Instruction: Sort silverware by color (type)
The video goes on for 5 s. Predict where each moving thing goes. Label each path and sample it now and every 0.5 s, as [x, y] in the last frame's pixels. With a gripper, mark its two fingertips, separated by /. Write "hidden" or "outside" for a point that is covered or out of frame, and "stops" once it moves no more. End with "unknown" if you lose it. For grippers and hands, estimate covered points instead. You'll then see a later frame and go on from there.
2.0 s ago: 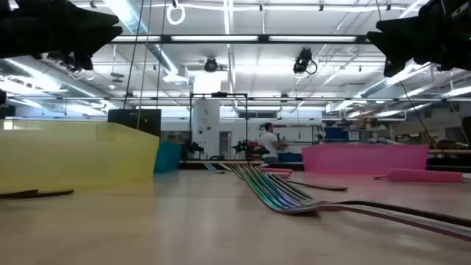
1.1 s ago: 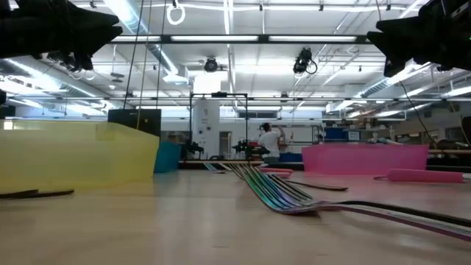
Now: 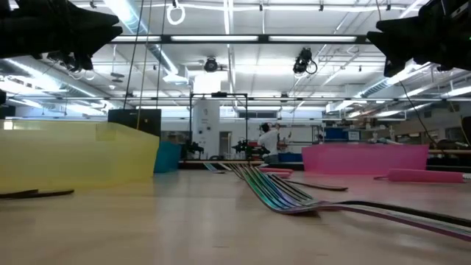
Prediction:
pink-handled utensil: [440, 176] [440, 176] [440, 176] [440, 176] [440, 176] [440, 176] [440, 176] [440, 176] [430, 169] [374, 135] [333, 110]
robot's left gripper: [122, 29]/[118, 20] [120, 25]/[117, 16] [119, 21]/[116, 13] [117, 18]/[115, 9] [118, 19]/[115, 9] [118, 20]/[115, 9] [118, 21]/[115, 11] [119, 22]/[116, 12] [119, 22]/[116, 12] [119, 22]/[116, 12] [117, 17]/[114, 8]
robot's right gripper: [374, 29]/[365, 39] [370, 32]/[363, 42] [370, 23]/[364, 33] [360, 35]/[358, 45] [350, 26]/[346, 41] [385, 95]/[392, 108] [426, 147]/[436, 152] [439, 172]/[449, 174] [438, 183]/[442, 183] [354, 128]/[356, 131] [320, 106]/[321, 106]

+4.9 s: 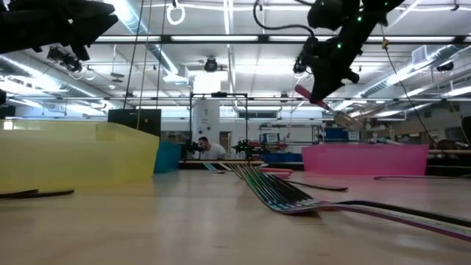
pink-handled utensil: [328, 107] [350, 121] [361, 141] [363, 148] hidden hidden hidden hidden hidden hidden hidden
robot's left gripper: [117, 17]/[114, 8] [120, 26]/[118, 17] [118, 20]/[115, 9] [119, 22]/[116, 11] [122, 32]/[119, 22] [120, 26]/[116, 17] [126, 33]/[120, 23] [109, 20]/[96, 2] [1, 64]/outside outside outside
robot's right gripper: [314, 103]/[316, 103] [335, 118]/[335, 118] [355, 143]/[355, 142] [357, 152]/[358, 151] [351, 150]/[352, 148] [338, 145]/[341, 142] [324, 131]/[328, 128] [311, 117]/[315, 116] [313, 120]/[317, 119] stops

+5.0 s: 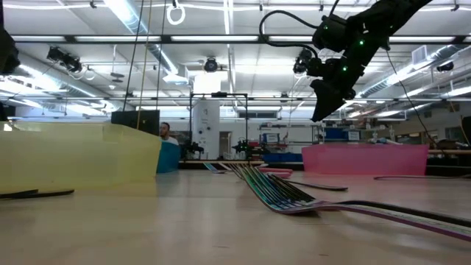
dark metal fork: [16, 194] [16, 194] [31, 191] hidden [35, 81] [21, 97] [50, 116] [48, 132] hidden hidden hidden
robot's left gripper: outside outside outside outside outside [31, 105]/[31, 105] [73, 118]/[73, 118] [57, 142]/[56, 142] [60, 147]/[58, 144] [112, 121]/[110, 115] [141, 77]/[138, 69]
robot's right gripper: [314, 121]/[318, 120] [314, 122]/[318, 121] [314, 122]/[319, 121] [314, 122]/[318, 121] [312, 121]/[316, 122] [306, 117]/[310, 118] [302, 114]/[306, 115] [302, 114]/[306, 115] [302, 113]/[305, 115] [280, 89]/[282, 90] [277, 79]/[280, 80]

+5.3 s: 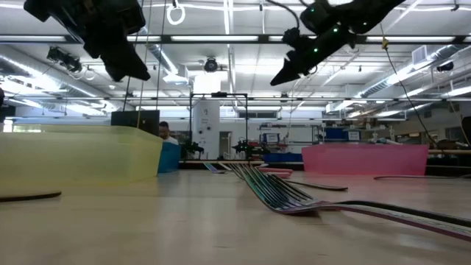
iridescent fork: [258, 172] [258, 172] [258, 172] [258, 172] [258, 172] [257, 172] [255, 170] [251, 162] [224, 112] [199, 66] [197, 48]
robot's left gripper: [149, 77]/[147, 71] [149, 87]/[148, 82] [148, 88]/[147, 82] [149, 87]/[148, 81] [151, 85]/[150, 79] [152, 85]/[151, 79] [153, 83]/[152, 78] [154, 85]/[154, 80] [161, 83]/[161, 79] [171, 71]/[173, 70] [168, 74]/[171, 74]
robot's right gripper: [270, 85]/[272, 85] [260, 125]/[259, 123] [256, 146]/[250, 143] [260, 160]/[254, 158] [260, 166]/[253, 163] [258, 167]/[251, 165] [257, 171]/[253, 169] [250, 165]/[250, 165] [218, 101]/[218, 102] [188, 56]/[189, 57] [192, 42]/[192, 43]

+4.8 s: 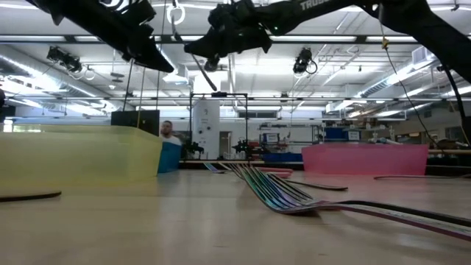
iridescent fork: [193, 54] [202, 38] [200, 38] [199, 37] [198, 38] [195, 40] [188, 46] [164, 87] [139, 108] [140, 127] [134, 135]
robot's left gripper: [170, 71]/[172, 71] [173, 64]/[179, 62] [187, 37]/[190, 34] [191, 17]/[192, 11] [192, 7]/[192, 3] [192, 7]/[192, 7] [189, 25]/[189, 25] [171, 73]/[171, 73] [148, 103]/[148, 103] [146, 123]/[146, 123] [134, 132]/[134, 132]
robot's right gripper: [188, 47]/[188, 48] [198, 25]/[197, 26] [196, 24]/[195, 25] [199, 23]/[198, 24] [192, 18]/[191, 19] [190, 24]/[189, 26] [191, 30]/[189, 35] [233, 15]/[231, 21] [263, 20]/[263, 25] [276, 44]/[277, 48] [278, 51]/[278, 53]

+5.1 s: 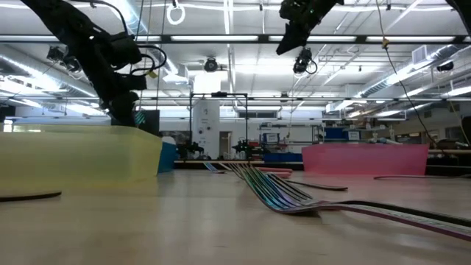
pink-handled fork: [261, 170] [261, 170] [261, 170] [261, 170] [261, 170] [261, 170] [260, 170] [260, 168] [264, 161] [283, 118] [323, 115]
robot's left gripper: [134, 132]/[134, 132] [138, 129]/[139, 130] [147, 122]/[149, 123] [171, 105]/[173, 106] [174, 104]/[176, 104] [174, 104]/[176, 104] [173, 105]/[175, 105] [172, 106]/[174, 107] [172, 106]/[174, 107] [172, 106]/[174, 107] [178, 104]/[179, 103]
robot's right gripper: [276, 50]/[277, 52] [276, 50]/[277, 52] [269, 56]/[269, 59] [255, 109]/[255, 112] [260, 151]/[261, 152] [261, 163]/[260, 164] [256, 167]/[255, 167] [256, 171]/[257, 171] [263, 167]/[263, 167] [280, 114]/[281, 115] [324, 114]/[325, 114]

